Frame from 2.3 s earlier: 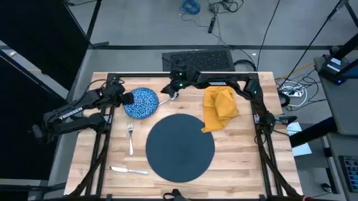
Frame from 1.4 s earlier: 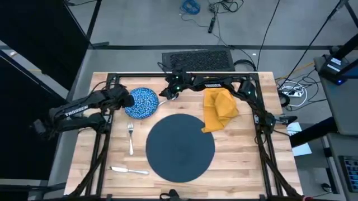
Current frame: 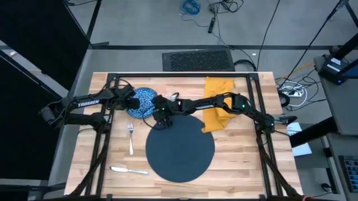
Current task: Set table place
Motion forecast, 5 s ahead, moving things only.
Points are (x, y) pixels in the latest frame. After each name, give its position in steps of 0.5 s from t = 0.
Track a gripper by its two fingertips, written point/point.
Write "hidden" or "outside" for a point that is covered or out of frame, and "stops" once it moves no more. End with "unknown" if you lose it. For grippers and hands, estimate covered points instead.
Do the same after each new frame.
blue speckled plate: (142, 103) (143, 103) (143, 103) (144, 103) (146, 105) (151, 108) (159, 116) (169, 131) (177, 137) (180, 131) (182, 128)
dark round placemat: (180, 148) (180, 149) (180, 149) (180, 150) (181, 151) (181, 152) (181, 152) (184, 158) (187, 161) (188, 158) (189, 155)
silver spoon: (168, 100) (168, 100) (168, 100) (168, 100) (168, 100) (169, 100) (172, 103) (175, 106) (177, 106) (176, 102) (176, 100)
left gripper: (130, 103)/(126, 106) (130, 103)/(127, 106) (130, 103)/(127, 106) (130, 103)/(128, 106) (132, 103)/(129, 106) (135, 103)/(131, 107) (136, 103)/(133, 107) (136, 102)/(132, 107) (138, 106)/(135, 110) (147, 124)/(144, 127) (153, 137)/(151, 140)
right gripper: (153, 107)/(156, 112) (153, 108)/(156, 112) (152, 109)/(155, 112) (152, 111)/(154, 113) (151, 114)/(153, 116) (153, 117)/(155, 118) (160, 124)/(162, 126) (170, 139)/(173, 140) (178, 145)/(180, 146) (180, 140)/(182, 141) (181, 137)/(183, 138)

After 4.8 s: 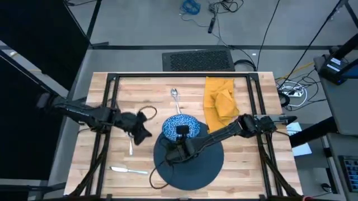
blue speckled plate: (181, 128) (182, 129) (183, 130) (184, 139) (186, 149) (187, 159) stops
dark round placemat: (189, 155) (189, 155) (189, 155) (188, 156) (187, 156) (184, 162) stops
left gripper: (152, 135)/(149, 137) (155, 142)/(153, 144) (159, 149)/(157, 152) (159, 149)/(157, 152) (158, 150)/(156, 152) (156, 150)/(153, 154) (160, 142)/(158, 147) (161, 138)/(159, 142) (163, 137)/(161, 139) (167, 140)/(164, 143) (169, 147)/(167, 150)
right gripper: (181, 137)/(183, 138) (182, 138)/(184, 139) (182, 138)/(185, 140) (185, 149)/(187, 150) (187, 159)/(190, 160) (188, 172)/(192, 173) (188, 160)/(193, 164) (205, 147)/(209, 152) (214, 145)/(217, 149) (210, 149)/(212, 153) (206, 154)/(209, 157)

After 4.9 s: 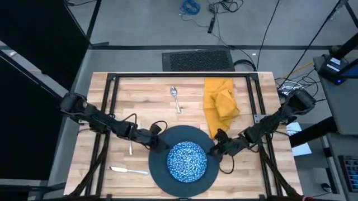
blue speckled plate: (187, 162) (187, 162) (186, 163) (186, 165) (184, 168) (181, 168) (180, 169) (180, 171) (180, 173) (181, 172) (181, 168)
left gripper: (169, 146)/(167, 149) (169, 151)/(166, 155) (171, 154)/(167, 159) (173, 155)/(169, 159) (172, 157)/(169, 160) (169, 159)/(166, 161) (168, 159)/(166, 161) (168, 161)/(165, 163) (168, 162)/(165, 164) (169, 161)/(167, 163) (171, 157)/(169, 160)
right gripper: (206, 153)/(209, 156) (203, 157)/(206, 161) (202, 159)/(205, 162) (200, 159)/(203, 162) (198, 158)/(200, 160) (195, 158)/(197, 160) (195, 159)/(197, 161) (194, 161)/(197, 163) (194, 163)/(196, 165) (195, 163)/(197, 165) (196, 160)/(198, 162)

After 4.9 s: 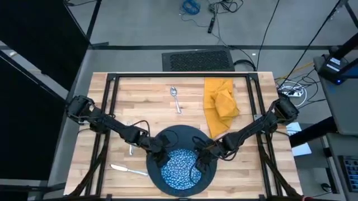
left gripper: (171, 158)/(168, 160) (172, 154)/(169, 157) (173, 152)/(168, 157) (171, 149)/(163, 155) (168, 134)/(161, 141) (172, 116)/(170, 121) (173, 109)/(174, 113) (158, 99)/(161, 103) (157, 91)/(160, 94) (163, 96)/(165, 98) (165, 96)/(167, 99)
right gripper: (196, 161)/(198, 163) (196, 157)/(199, 160) (195, 155)/(199, 161) (195, 152)/(201, 159) (200, 143)/(206, 149) (212, 138)/(217, 142) (217, 137)/(222, 141) (221, 134)/(225, 138) (215, 133)/(220, 136) stops

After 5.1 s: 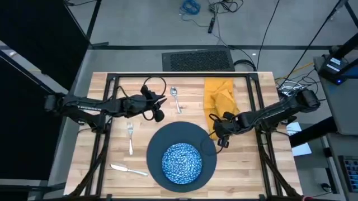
yellow cloth napkin: (220, 106) (217, 105) (213, 104) (203, 112) (197, 116) (198, 115) (198, 116) (198, 117) stops
left gripper: (165, 96)/(167, 99) (167, 97)/(169, 100) (168, 98)/(170, 101) (173, 103)/(174, 106) (177, 105)/(178, 108) (181, 106)/(182, 109) (181, 109)/(182, 113) (181, 115)/(181, 118) stops
right gripper: (215, 134)/(218, 136) (207, 127)/(209, 129) (200, 120)/(201, 122) (192, 110)/(194, 112) (191, 106)/(192, 107) (193, 106)/(194, 108) (194, 109)/(195, 110) (193, 113)/(194, 114) (191, 115)/(192, 117) stops

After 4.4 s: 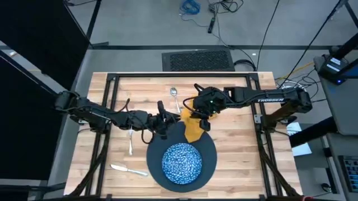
left gripper: (181, 115)/(181, 118) (181, 115)/(181, 118) (181, 115)/(181, 118) (181, 115)/(181, 118) (181, 116)/(181, 117) (181, 115)/(181, 116) (180, 114)/(180, 115) (175, 111)/(175, 112) (168, 111)/(168, 112) (176, 119)/(176, 120) (181, 123)/(181, 126)
right gripper: (190, 116)/(191, 117) (189, 116)/(190, 118) (188, 117)/(189, 119) (188, 117)/(189, 118) (189, 115)/(190, 116) (195, 106)/(196, 108) (196, 103)/(197, 105) (197, 102)/(198, 104) (198, 104)/(199, 106) (199, 106)/(200, 107) (201, 102)/(202, 104)

